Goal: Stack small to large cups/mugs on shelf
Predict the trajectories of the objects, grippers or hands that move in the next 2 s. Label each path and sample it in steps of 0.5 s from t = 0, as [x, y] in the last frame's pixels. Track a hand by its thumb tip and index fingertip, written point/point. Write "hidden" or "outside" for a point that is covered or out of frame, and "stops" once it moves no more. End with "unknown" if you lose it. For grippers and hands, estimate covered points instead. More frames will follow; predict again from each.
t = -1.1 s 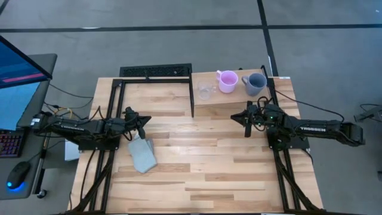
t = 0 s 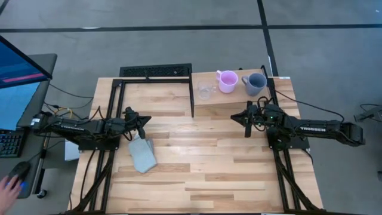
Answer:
human hand: [0, 186]/[7, 176] [5, 175]/[16, 165] [2, 181]/[14, 168] stops

